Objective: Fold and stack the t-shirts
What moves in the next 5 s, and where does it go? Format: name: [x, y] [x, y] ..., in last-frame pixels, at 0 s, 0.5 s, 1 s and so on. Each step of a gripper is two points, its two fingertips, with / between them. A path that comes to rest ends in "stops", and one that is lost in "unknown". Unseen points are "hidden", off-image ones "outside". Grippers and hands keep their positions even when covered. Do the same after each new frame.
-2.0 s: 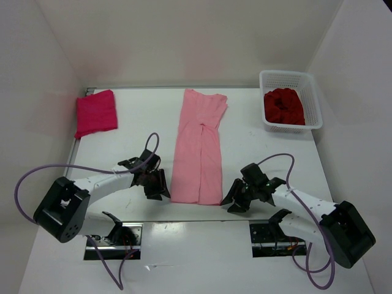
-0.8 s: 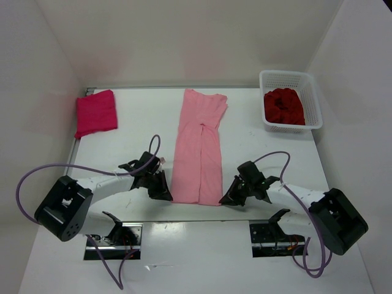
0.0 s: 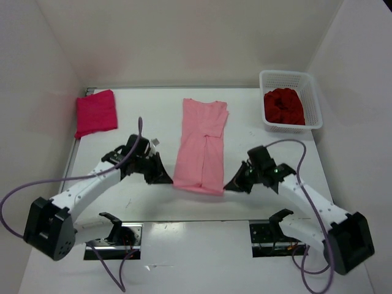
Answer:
light pink t-shirt: [202, 146] [202, 139] [202, 137] [202, 137] [201, 139] [200, 141] [200, 141] [198, 148] [198, 145] [199, 141] [199, 140]
robot's left gripper: [172, 182]/[172, 182] [177, 144]/[177, 144] [174, 136]/[176, 135] [182, 162]/[184, 161] [173, 172]/[180, 169] [170, 174]/[176, 172] [175, 174]/[175, 174] [169, 176]/[169, 176] [177, 125]/[177, 125] [177, 118]/[180, 117] [185, 151]/[187, 150]
robot's right gripper: [225, 188]/[225, 188] [227, 148]/[227, 148] [225, 139]/[230, 143] [207, 144]/[207, 144] [214, 171]/[215, 172] [217, 174]/[224, 177] [219, 177]/[219, 177] [221, 181]/[221, 181] [223, 131]/[223, 131] [222, 120]/[226, 122] [207, 150]/[207, 150]

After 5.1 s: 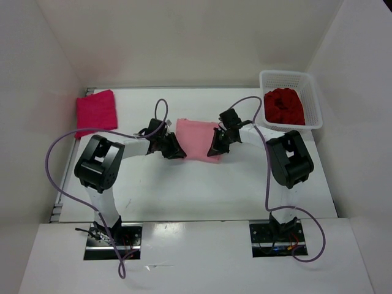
light pink t-shirt: [198, 140] [198, 141] [198, 142] [211, 145] [132, 114] [101, 106] [97, 108] stops
dark red t-shirt: [284, 107] [284, 107] [284, 107] [284, 107] [284, 107] [284, 107] [284, 107] [284, 107] [284, 104] [275, 93] [214, 145]
robot's left gripper: [183, 157]/[186, 155] [173, 161]/[184, 155] [171, 142]/[183, 138] [199, 138]/[199, 138] [139, 81]/[139, 81] [110, 146]/[115, 130] [153, 147]/[156, 143] [171, 165]/[177, 162] [171, 166]/[178, 163] [170, 144]/[177, 140] [137, 134]/[143, 126]
robot's right gripper: [208, 154]/[208, 154] [213, 159]/[214, 160] [214, 145]/[219, 147] [222, 140]/[227, 143] [222, 142]/[227, 145] [222, 144]/[226, 147] [250, 104]/[251, 105] [274, 103]/[285, 112] [272, 108]/[272, 108] [279, 30]/[279, 30] [242, 33]/[242, 33]

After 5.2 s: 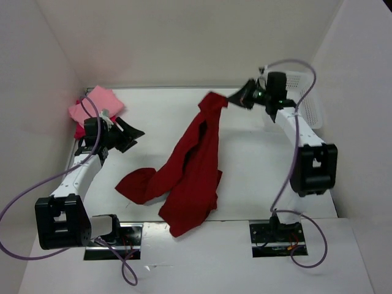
dark red t-shirt: [185, 170] [191, 173] [191, 173] [191, 173] [192, 169] [196, 149] [203, 134] [200, 123] [188, 133] [186, 170] [186, 175]
robot's left gripper: [137, 141]/[144, 133] [140, 155]/[150, 148] [138, 154]/[147, 145] [123, 154]/[128, 142] [118, 148]/[122, 135] [120, 147]/[126, 136] [148, 167]/[158, 158] [139, 130]/[147, 122] [128, 139]/[136, 131] [154, 162]/[164, 157] [166, 168]/[175, 165]
robot's right gripper: [227, 98]/[227, 98] [242, 116]/[247, 120] [175, 162]/[186, 157] [155, 182]/[168, 167] [157, 173]/[165, 164] [174, 132]/[174, 132] [213, 111]/[213, 111] [196, 64]/[196, 64] [211, 123]/[211, 123] [214, 128]/[214, 128] [215, 129]/[215, 129]

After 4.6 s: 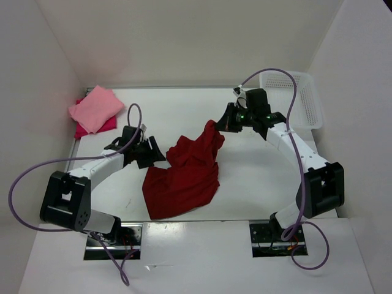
dark red t-shirt: [186, 175] [186, 175] [187, 174] [191, 132] [214, 102] [201, 153] [192, 151] [182, 146] [172, 142] [180, 142] [201, 145]
robot's left gripper: [154, 164]/[164, 159] [167, 169]/[176, 165] [173, 170]/[173, 170] [160, 132]/[160, 132] [119, 78]/[119, 78] [126, 146]/[126, 146] [123, 123]/[123, 123] [125, 84]/[125, 84] [131, 114]/[131, 114] [129, 114]/[129, 114] [120, 139]/[122, 139]
robot's right gripper: [214, 128]/[214, 128] [215, 129]/[215, 129] [217, 128]/[217, 128] [219, 113]/[219, 113] [249, 60]/[249, 60] [225, 85]/[225, 85] [228, 83]/[233, 87] [212, 141]/[222, 145] [176, 139]/[186, 140] [188, 139]/[188, 139] [252, 143]/[259, 147]

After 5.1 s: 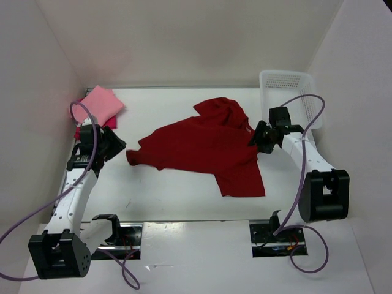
robot's left gripper: [115, 149]/[124, 142] [125, 159]/[129, 155] [129, 161]/[134, 151] [128, 164]/[133, 154] [129, 165]/[132, 158] [131, 161]/[131, 161] [121, 135]/[121, 135] [120, 179]/[126, 163] [125, 175]/[126, 172] [121, 181]/[124, 170] [123, 168]/[123, 168]
robot's right gripper: [248, 145]/[256, 149] [225, 147]/[226, 147] [223, 150]/[226, 151] [222, 148]/[225, 149] [222, 148]/[225, 148] [222, 147]/[225, 147] [222, 145]/[226, 146] [223, 151]/[229, 153] stops

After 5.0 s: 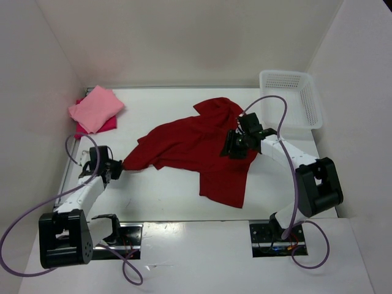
dark red t-shirt: [204, 149] [201, 147] [196, 146] [196, 146] [192, 136] [187, 122] [193, 119] [191, 118] [183, 68] [188, 101] [187, 129]
robot's left gripper: [122, 166]/[122, 166] [115, 131]/[115, 131] [111, 127]/[111, 127] [112, 130]/[112, 130] [113, 130]/[113, 130] [100, 58]/[100, 58] [70, 35]/[70, 35] [118, 85]/[118, 85] [84, 25]/[84, 25] [116, 117]/[116, 117] [120, 156]/[120, 156]
robot's right gripper: [221, 155]/[229, 157] [231, 172]/[231, 172] [218, 194]/[226, 199] [217, 205]/[222, 209] [218, 198]/[218, 198] [251, 51]/[251, 51] [292, 3]/[292, 3] [242, 55]/[242, 55] outside [250, 127]/[250, 127] [252, 164]/[252, 164]

